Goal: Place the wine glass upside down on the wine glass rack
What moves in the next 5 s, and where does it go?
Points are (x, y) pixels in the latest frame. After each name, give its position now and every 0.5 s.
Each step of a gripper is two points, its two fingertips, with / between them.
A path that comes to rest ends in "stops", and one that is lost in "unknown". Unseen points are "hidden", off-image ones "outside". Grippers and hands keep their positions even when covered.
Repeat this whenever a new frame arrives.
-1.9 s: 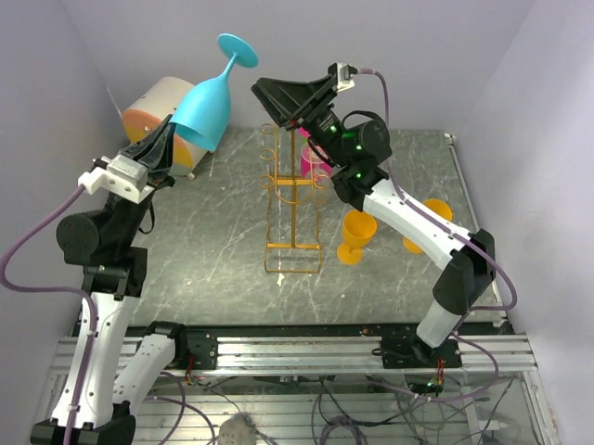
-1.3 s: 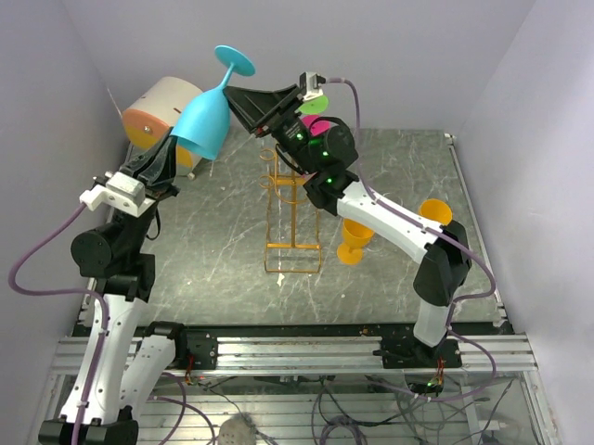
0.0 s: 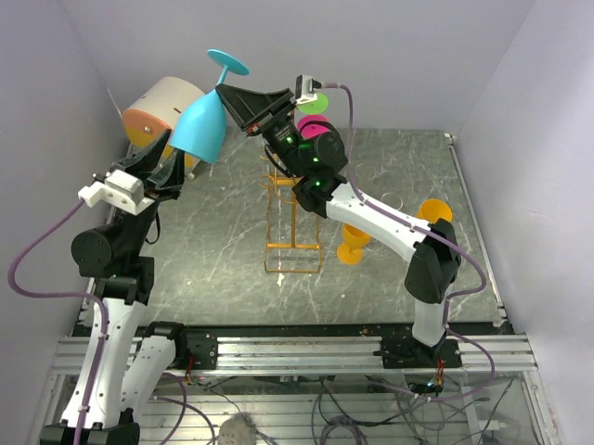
blue wine glass: (205, 114) (239, 109) (304, 130) (350, 181) (341, 202) (331, 205) (323, 205) (316, 204) stops
robot's left gripper: (167, 128)/(182, 135) (136, 135)/(172, 152) (144, 140)/(178, 150) (148, 162)/(184, 167) (152, 169)/(188, 172) (156, 171)/(190, 175) (158, 173)/(192, 177) (158, 173)/(193, 178) (168, 170)/(201, 177) (178, 167)/(212, 177) (177, 171)/(211, 181)
robot's right gripper: (217, 87)/(217, 88) (244, 62)/(246, 62) (330, 100)/(333, 99) (343, 174)/(346, 172) (338, 183)/(341, 181) (327, 187)/(329, 185) (318, 194)/(327, 186) (330, 210)/(358, 194) (417, 164)/(453, 181) (441, 190)/(461, 204) (443, 223)/(458, 233)

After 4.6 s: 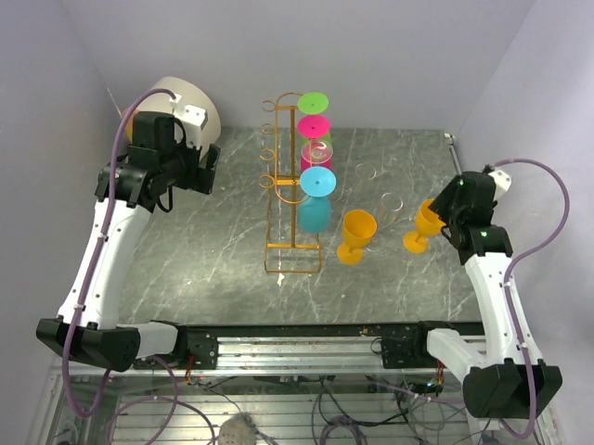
orange wine glass: (427, 223) (427, 223) (425, 220) (423, 219) (421, 218) (415, 216) (449, 171) (425, 68) (356, 78) (284, 97) (254, 108)
robot's left gripper: (178, 167)/(212, 177) (177, 172)/(211, 182) (177, 172)/(211, 183) (177, 173)/(211, 183) (179, 173)/(212, 184) (180, 173)/(213, 184) (163, 144)/(202, 154) (192, 118)/(225, 118) (239, 116)/(242, 87) (246, 97)/(238, 66) (247, 104)/(243, 82)
robot's right gripper: (441, 201)/(458, 213) (443, 227)/(457, 237) (442, 223)/(455, 232) (442, 211)/(455, 220) (439, 209)/(446, 213) (439, 216)/(440, 217) (470, 181)/(471, 182) (469, 70)/(470, 70) (347, 78)/(348, 78) (298, 104)/(299, 103) (277, 114)/(278, 113)

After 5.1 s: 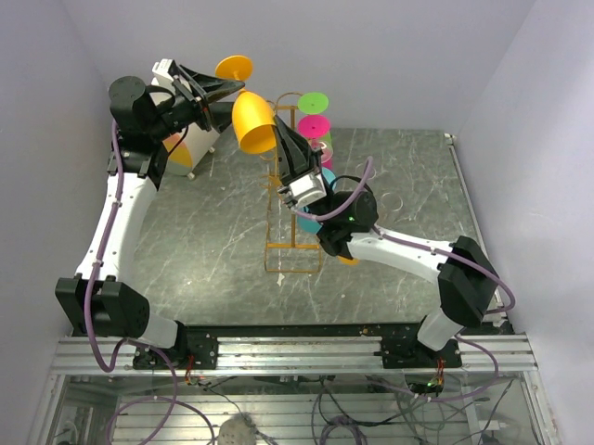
orange wine glass: (250, 110) (243, 114) (237, 119) (236, 117) (234, 110) (218, 98) (192, 104) (214, 100) (227, 104) (237, 104) (243, 108)
robot's left gripper: (247, 104)/(243, 83) (244, 102)/(242, 87) (235, 95)/(235, 95) (234, 92)/(234, 91) (230, 80)/(230, 80) (197, 54)/(197, 54) (189, 77)/(189, 77) (220, 82)/(220, 82) (234, 87)/(234, 87) (243, 88)/(243, 88) (251, 94)/(251, 94)
robot's right gripper: (272, 118)/(273, 117) (265, 124)/(266, 123) (254, 132)/(255, 132) (252, 137)/(252, 136) (231, 161)/(255, 143) (256, 165)/(301, 138) (309, 133)/(363, 121) (412, 106)/(453, 118) (397, 180)/(419, 190) (399, 193)/(415, 201) (397, 199)/(409, 204)

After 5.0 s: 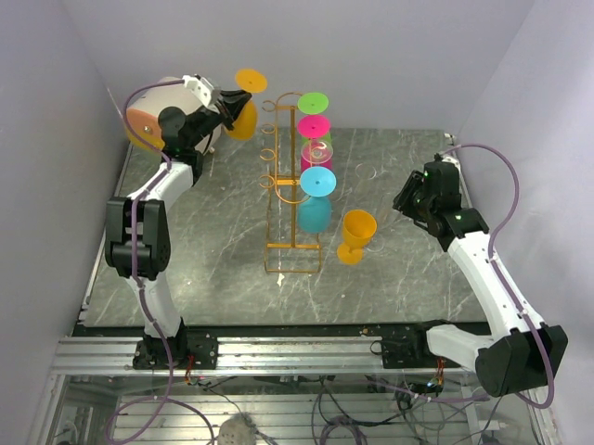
orange wine glass: (244, 108) (251, 118) (256, 123) (261, 128) (265, 131) stops
clear champagne flute: (384, 220) (384, 220) (384, 220) (384, 220) (385, 220) (387, 218) (390, 214) (394, 224) (397, 235) (412, 206) (438, 149)
robot's left gripper: (252, 94)/(252, 94) (260, 103)/(260, 103) (262, 112)/(262, 112) (269, 115)/(269, 115) (269, 115)/(272, 119) (257, 115)/(276, 138) (232, 120)/(257, 137) (211, 133)/(240, 145) (217, 140)/(244, 151) (220, 141)/(247, 150) (216, 107)/(244, 108)
robot's right gripper: (397, 200)/(408, 205) (395, 202)/(406, 207) (394, 202)/(404, 206) (393, 202)/(403, 206) (396, 202)/(401, 204) (402, 202)/(407, 204) (402, 201)/(405, 202) (407, 218)/(410, 219) (414, 232)/(417, 233) (421, 209)/(424, 210) (455, 149)/(458, 150)

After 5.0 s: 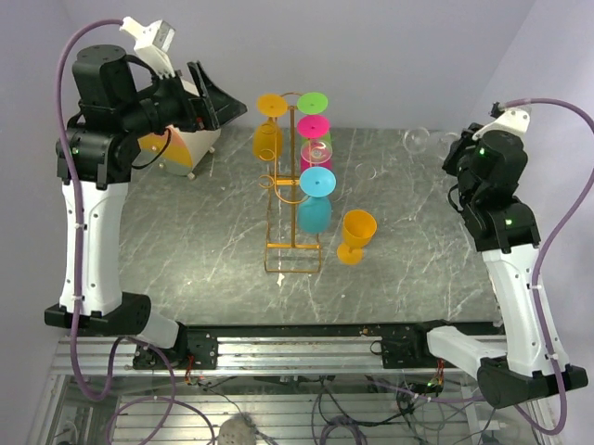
clear champagne flute: (441, 144) (399, 112) (368, 91) (356, 89) (347, 93) (339, 97) (320, 91) (261, 95) (192, 114) (198, 146) (215, 152)
robot's left gripper: (219, 108)/(245, 106) (293, 106)/(298, 75) (340, 108)/(343, 78) (343, 102)/(346, 79) (343, 92)/(344, 75) (335, 80)/(336, 77) (324, 68)/(324, 68) (264, 48)/(264, 48) (193, 89)/(193, 89) (219, 132)/(219, 132) (226, 135)/(226, 135)
robot's right gripper: (456, 143)/(459, 144) (429, 107)/(432, 107) (403, 96)/(406, 96) (379, 99)/(382, 100) (371, 106)/(374, 106) (363, 114)/(366, 114) (343, 122)/(345, 122) (314, 140)/(334, 134) (328, 136)/(349, 130) (341, 133)/(364, 131) (395, 158)/(412, 166)

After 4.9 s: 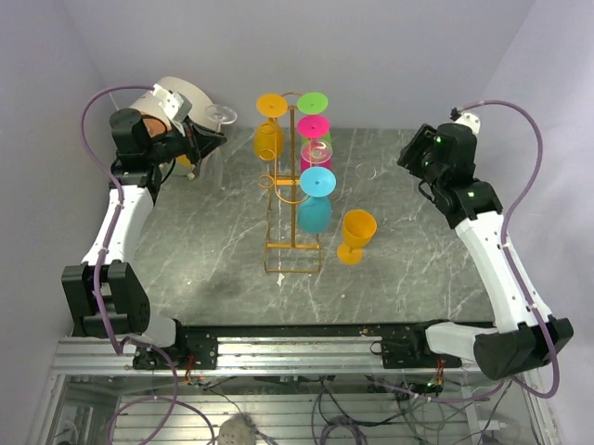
clear champagne flute: (213, 153) (231, 146) (238, 147) (247, 149) (259, 150) (267, 152) stops
orange wine glass: (356, 235) (356, 235) (356, 235) (356, 235) (356, 236) (353, 240) (362, 228) (381, 201) (402, 180) (411, 150) (407, 116)
robot's left gripper: (225, 138)/(225, 138) (241, 133)/(241, 133) (244, 136)/(244, 136) (253, 140)/(253, 140) (261, 137)/(261, 137) (269, 141)/(269, 141) (268, 140)/(268, 140) (268, 142)/(270, 144) (264, 138)/(272, 153) (244, 140)/(262, 163) (179, 124)/(212, 134)
robot's right gripper: (403, 151)/(420, 159) (382, 213)/(395, 219) (374, 227)/(386, 232) (368, 229)/(379, 233) (366, 231)/(378, 235) (371, 236)/(372, 237) (382, 225)/(383, 225) (402, 199)/(403, 199) (427, 175)/(428, 175) (440, 155)/(441, 156) (421, 112)/(422, 112)

